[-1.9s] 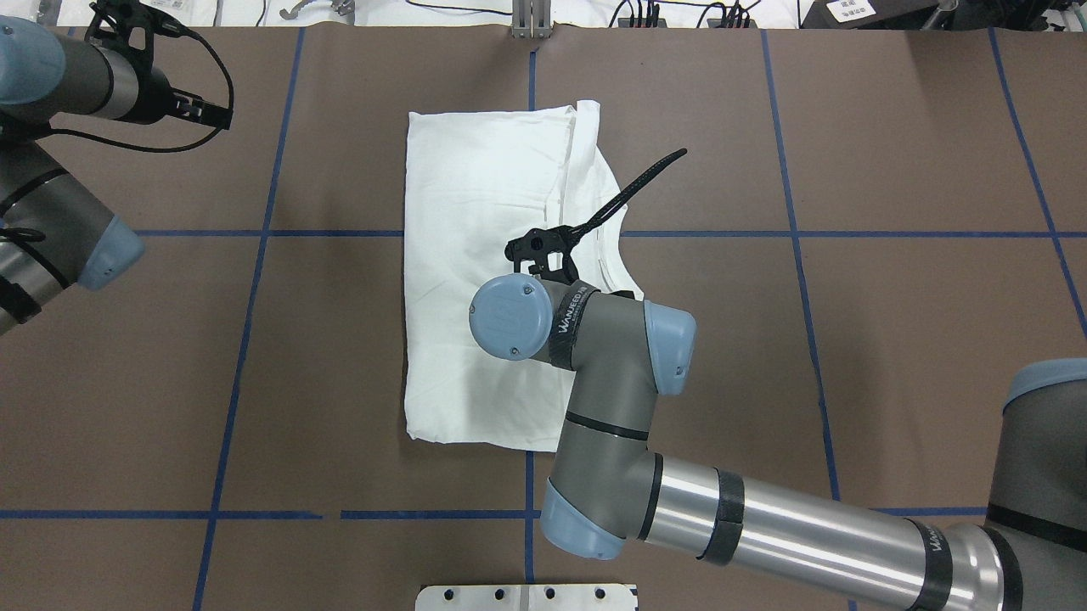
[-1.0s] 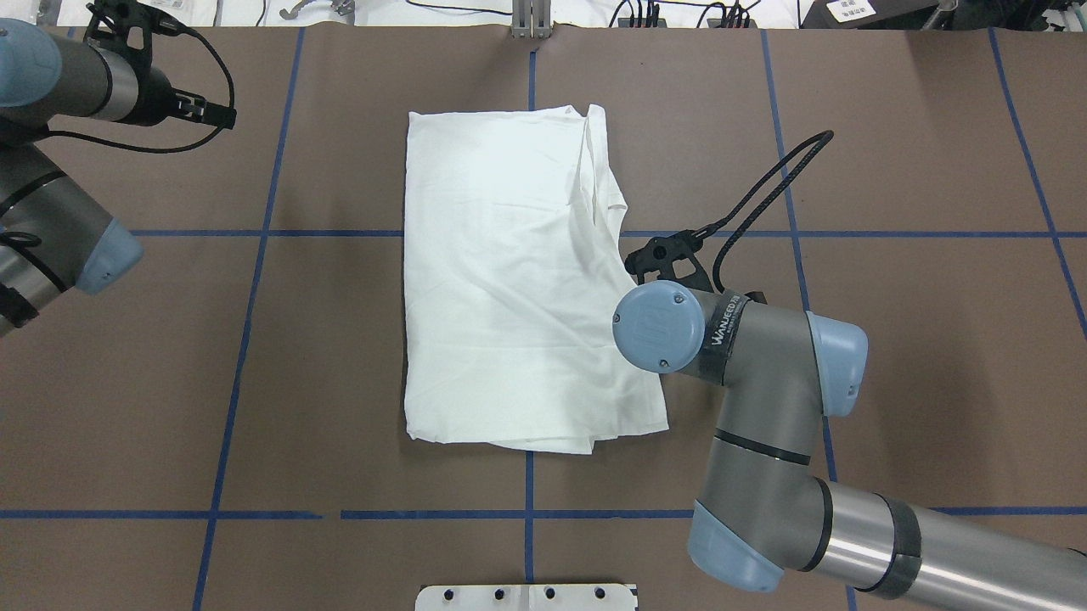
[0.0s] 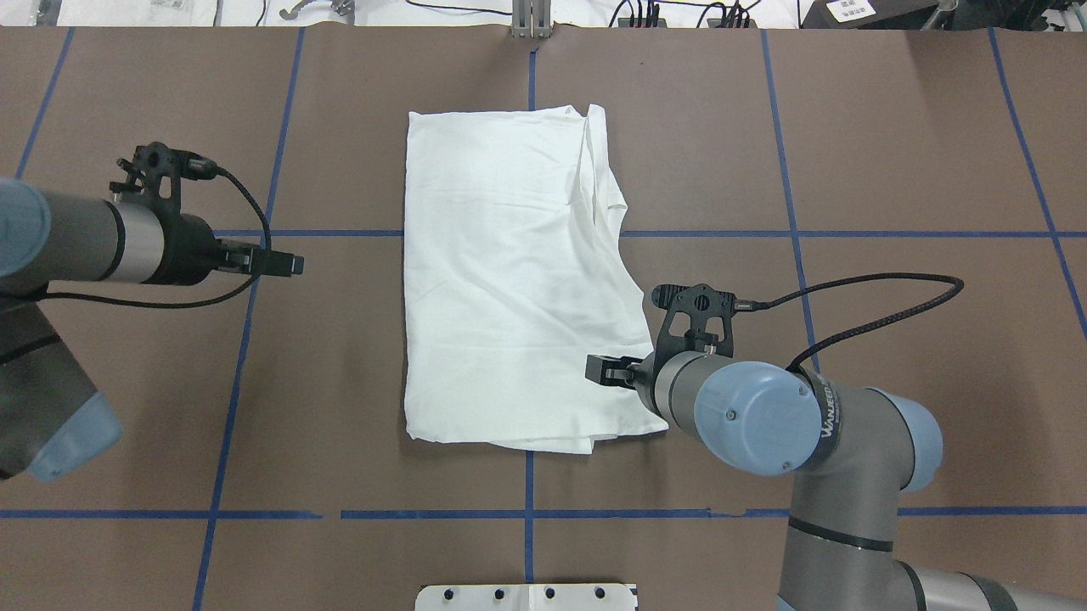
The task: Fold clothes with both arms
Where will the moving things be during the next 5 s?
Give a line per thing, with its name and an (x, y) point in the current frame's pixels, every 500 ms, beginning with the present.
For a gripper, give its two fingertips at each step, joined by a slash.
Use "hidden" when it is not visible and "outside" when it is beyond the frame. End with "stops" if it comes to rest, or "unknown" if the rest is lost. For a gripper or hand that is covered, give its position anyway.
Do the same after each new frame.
robot's left gripper: (249, 256)/(303, 266) (334, 377)/(392, 375) (405, 441)/(458, 436) (406, 429)/(453, 424) (400, 410)/(446, 405) (411, 416)/(449, 413) (434, 413)/(439, 413) stops
robot's right gripper: (603, 364)/(669, 371) (599, 387)/(664, 400) (605, 391)/(670, 404) (605, 394)/(670, 406) (603, 400)/(668, 412) (603, 403)/(668, 416) (597, 413)/(660, 432) (595, 439)/(642, 468) (579, 427)/(624, 462) (567, 412)/(609, 447) (564, 413)/(602, 445)

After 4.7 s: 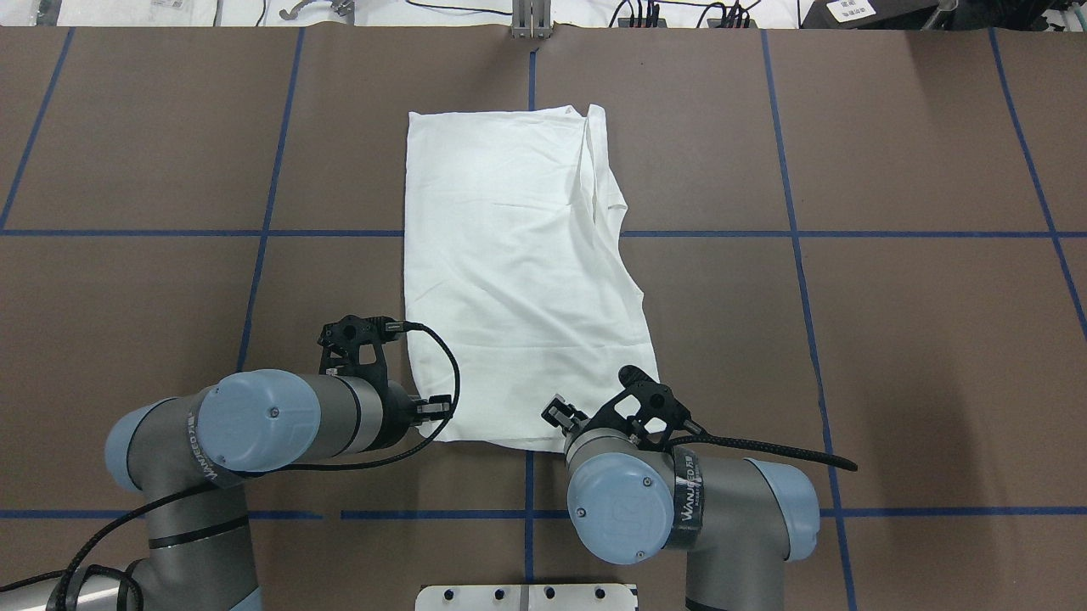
white garment: (518, 282) (518, 282) (518, 282) (512, 296) (497, 331) (486, 328) (478, 307) (471, 289) (469, 279) stops
robot's left gripper: (435, 410)/(436, 409) (434, 409)/(435, 409) (435, 409)/(436, 408) (433, 414)/(435, 414) (402, 442)/(403, 442) (397, 341)/(399, 341) (387, 241)/(388, 241) (390, 208)/(391, 208) (340, 168)/(380, 177) (289, 149)/(348, 172) (283, 147)/(342, 170)
robot's right gripper: (567, 412)/(608, 447) (564, 414)/(600, 444) (574, 424)/(579, 429) (583, 419)/(584, 420) (605, 448)/(607, 450) (568, 355)/(571, 357) (544, 272)/(546, 273) (522, 228)/(524, 229) (499, 200)/(540, 220) (479, 220)/(536, 245) (501, 223)/(549, 240)

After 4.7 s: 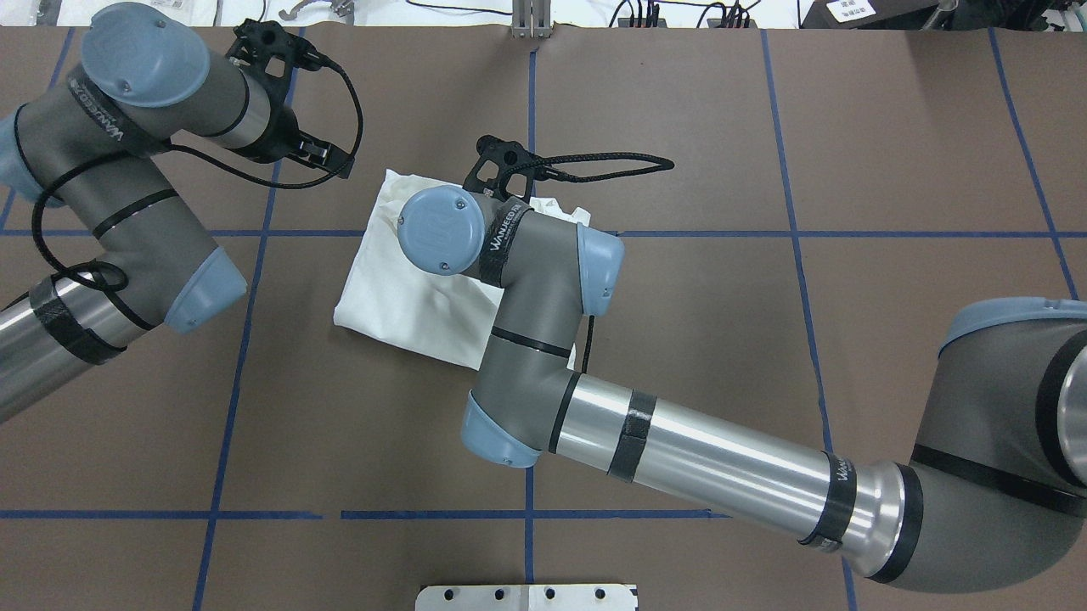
robot's left gripper: (285, 148)/(344, 171) (282, 147)/(341, 170) (280, 148)/(339, 171) (279, 144)/(339, 168) (146, 109)/(207, 144) outside outside outside outside outside outside
robot's right gripper: (486, 217)/(540, 241) (510, 225)/(559, 239) (566, 180)/(614, 189) (592, 143)/(650, 148) (708, 115)/(772, 109) (967, 122)/(1030, 103) outside outside outside stops

